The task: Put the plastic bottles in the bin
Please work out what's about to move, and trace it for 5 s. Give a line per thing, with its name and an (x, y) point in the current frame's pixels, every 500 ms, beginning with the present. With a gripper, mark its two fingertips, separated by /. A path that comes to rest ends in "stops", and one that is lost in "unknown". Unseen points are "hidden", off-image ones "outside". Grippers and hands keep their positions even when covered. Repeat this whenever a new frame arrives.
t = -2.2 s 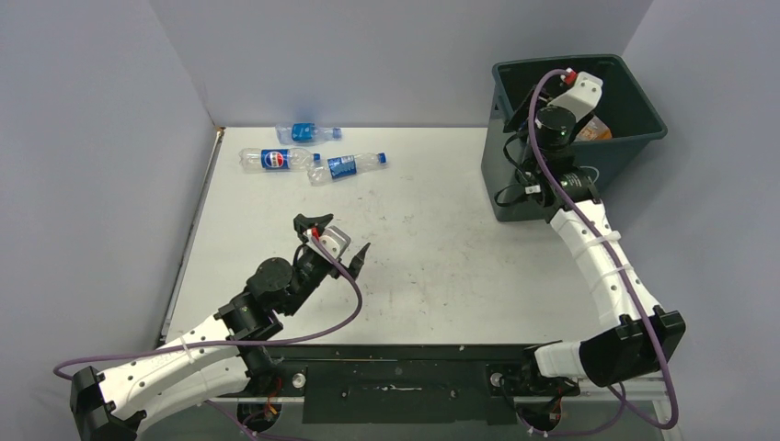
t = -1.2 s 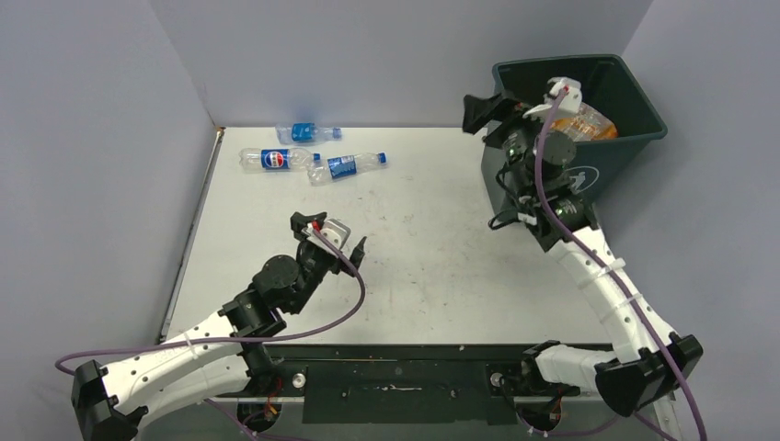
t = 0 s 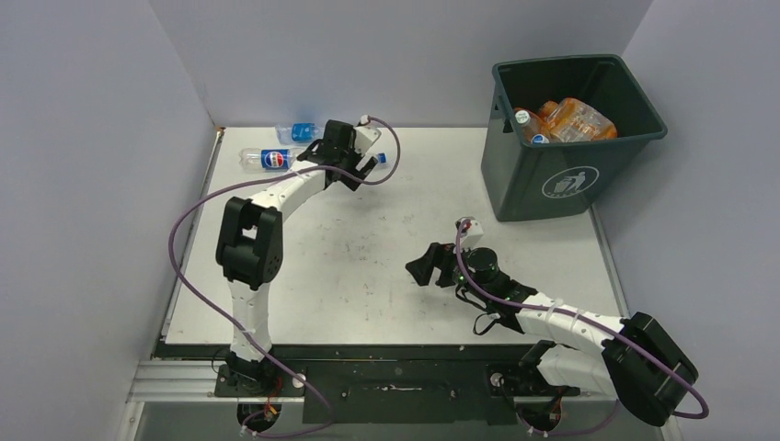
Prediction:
clear bottle with blue label and blue cap: (346, 166) (344, 164) (343, 163) (344, 165) (356, 181) (364, 203) (364, 224) (364, 225) (404, 188) (496, 108) (471, 121)
robot's left gripper: (330, 158)/(355, 179) (339, 158)/(360, 180) (346, 165)/(355, 174) (347, 158)/(359, 166) (350, 141)/(364, 147) (367, 216)/(374, 227) (367, 218)/(375, 232) (366, 219)/(375, 233) (347, 209)/(372, 244) (310, 196)/(345, 221) (319, 201)/(353, 228)
robot's right gripper: (407, 265)/(432, 261) (407, 266)/(432, 261) (408, 269)/(434, 264) (413, 266)/(440, 260) (417, 239)/(446, 228) (405, 194)/(430, 170) (367, 199)/(388, 180) (366, 193)/(373, 186) (392, 153)/(404, 145) (554, 77)/(574, 84) (483, 57)/(502, 57)

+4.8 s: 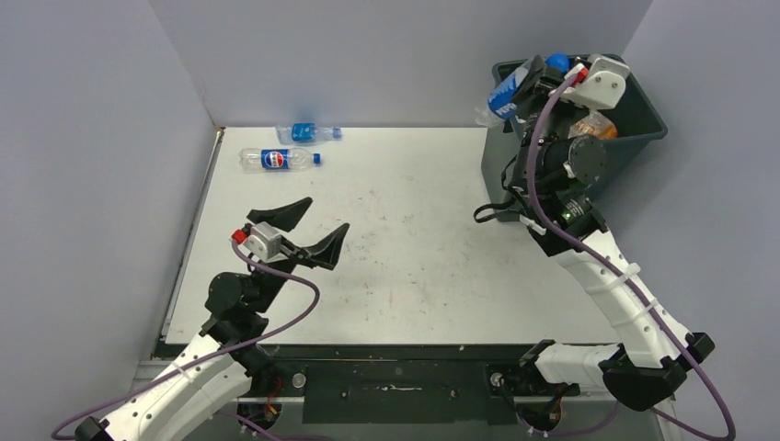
clear bottle with blue label and blue cap: (517, 89) (400, 182) (377, 243) (372, 237) (370, 236) (369, 236) (378, 226) (423, 158) hidden (578, 113) hidden
robot's left gripper: (312, 198)/(348, 222) (344, 202)/(368, 238) (377, 224)/(389, 258) (385, 237)/(389, 251) (382, 236)/(387, 251) (381, 237)/(387, 250) (381, 238)/(387, 253) (361, 217)/(381, 251) (352, 209)/(377, 241) stops
robot's right gripper: (541, 57)/(561, 64) (390, 164)/(401, 155) (368, 205)/(375, 194) (362, 203)/(377, 182) (363, 191)/(375, 176) (363, 190)/(370, 183) (362, 195)/(369, 189) (473, 85)/(492, 82) (597, 44)/(612, 54) (603, 61)/(616, 71) (572, 67)/(597, 82)

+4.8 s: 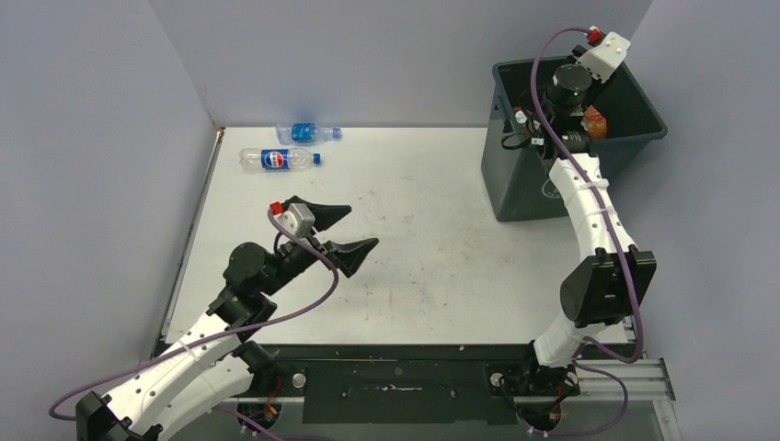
Pepsi bottle: (279, 158) (279, 158) (279, 158) (279, 158) (279, 158) (279, 158) (279, 158) (286, 168) (293, 179) (301, 189) (317, 202)
robot's left gripper: (351, 207)/(377, 237) (353, 208)/(379, 238) (355, 210)/(381, 240) (313, 201)/(351, 210) (272, 187)/(297, 163) (252, 175)/(263, 144) (272, 174)/(283, 144) (275, 178)/(286, 151) (278, 173)/(283, 160) (298, 194)/(303, 180) (326, 212)/(333, 200)
robot's right gripper: (581, 68)/(595, 77) (565, 49)/(600, 71) (539, 38)/(575, 56) (414, 145)/(446, 143) (405, 241)/(433, 239) (399, 266)/(426, 260) (399, 268)/(426, 262) (402, 266)/(430, 260) (404, 264)/(432, 258) (385, 248)/(412, 239) (357, 249)/(380, 233)

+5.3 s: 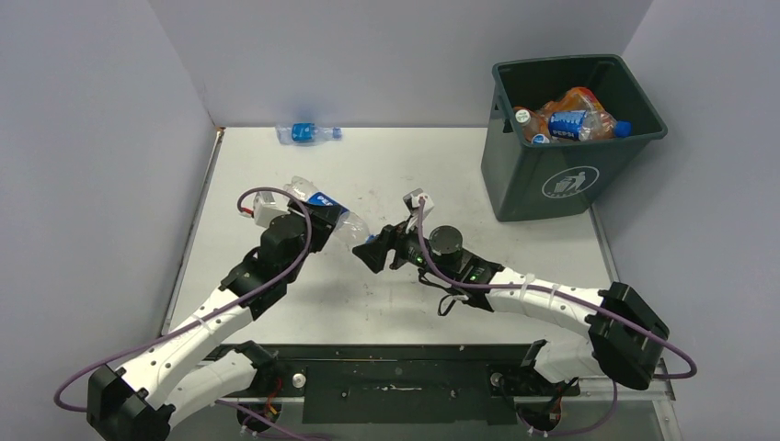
Pepsi bottle: (329, 211) (340, 208) (360, 215) (380, 235) (380, 245) (386, 239) (388, 233) (384, 232) (380, 232) (399, 209) (530, 101)
robot's left gripper: (331, 219)/(338, 207) (326, 227)/(344, 204) (305, 188)/(344, 207) (355, 225)/(363, 267) (367, 230)/(370, 253) (381, 237)/(391, 254) (391, 236)/(402, 250) (393, 239)/(403, 253) (384, 237)/(395, 251) (377, 229)/(403, 263) (366, 218)/(397, 252)
robot's right gripper: (354, 249)/(375, 237) (358, 246)/(367, 241) (397, 231)/(408, 224) (412, 256)/(421, 246) (405, 261)/(413, 251) (424, 237)/(450, 208) (388, 210)/(414, 189) (376, 195)/(385, 187) (366, 204)/(383, 188) (377, 199)/(387, 191) (556, 55)/(576, 61)

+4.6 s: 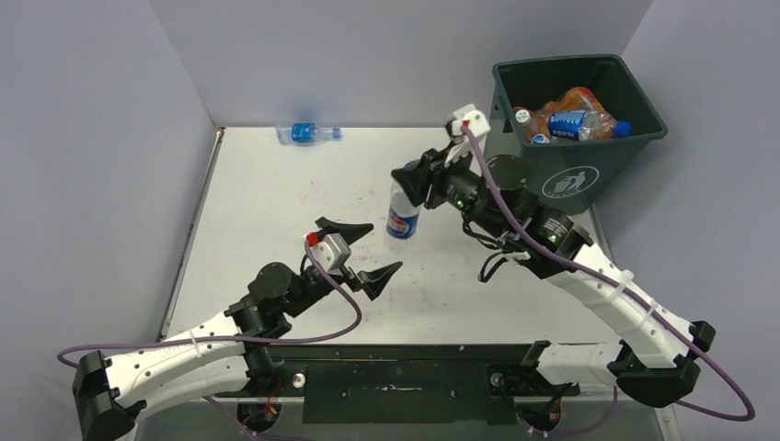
Pepsi bottle: (405, 202) (575, 64) (555, 78) (554, 92) (553, 104) (548, 111) stops
small bottle with light blue label: (307, 133) (307, 133) (307, 133) (307, 133) (307, 133) (307, 133) (307, 133) (307, 133) (307, 133) (305, 139) (297, 172)
orange plastic bottle: (573, 112) (573, 112) (586, 114) stops
robot's left gripper: (374, 225)/(401, 260) (364, 217)/(396, 250) (362, 216)/(394, 247) (364, 217)/(396, 248) (332, 203)/(372, 216) (288, 180)/(315, 160) (301, 162)/(312, 135) (307, 154)/(312, 126) (309, 143)/(312, 123) (307, 135)/(307, 132) (300, 162)/(300, 159)
robot's right gripper: (395, 170)/(409, 163) (603, 26)/(621, 38) (569, 26)/(601, 48) (575, 11)/(610, 39) (472, 58)/(512, 67) (417, 186)/(449, 184) (416, 237)/(444, 233) (410, 249)/(438, 246) (415, 247)/(444, 243) (417, 246)/(446, 243) (399, 239)/(427, 232)

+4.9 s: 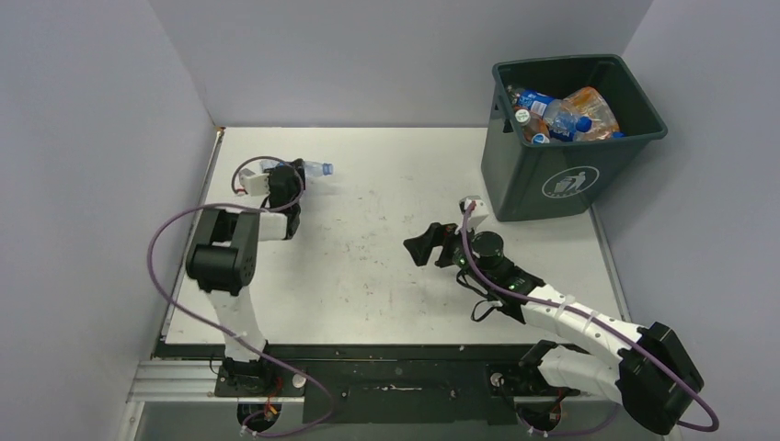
small bottle with light blue label: (296, 168) (302, 195) (309, 218) (323, 220) (352, 201) (366, 225) (365, 249) (366, 250) (373, 249) (381, 249) (399, 214)
robot's left gripper: (299, 164)/(299, 161) (310, 198)/(310, 195) (316, 218)/(316, 215) (328, 226)/(329, 224) (298, 226)/(320, 216) (323, 214)/(349, 256) (355, 238)/(359, 268) (357, 238)/(360, 246) (382, 258)/(386, 265) (385, 260)/(390, 267) (358, 238)/(384, 271)
robot's right gripper: (405, 242)/(434, 236) (368, 256)/(392, 235) (335, 267)/(363, 240) (339, 255)/(353, 243) (368, 243)/(379, 234) (403, 260)/(413, 250) (395, 267)/(404, 257) (383, 267)/(408, 235) (406, 223)/(434, 198) (383, 220)/(402, 206) (399, 182)/(412, 175)

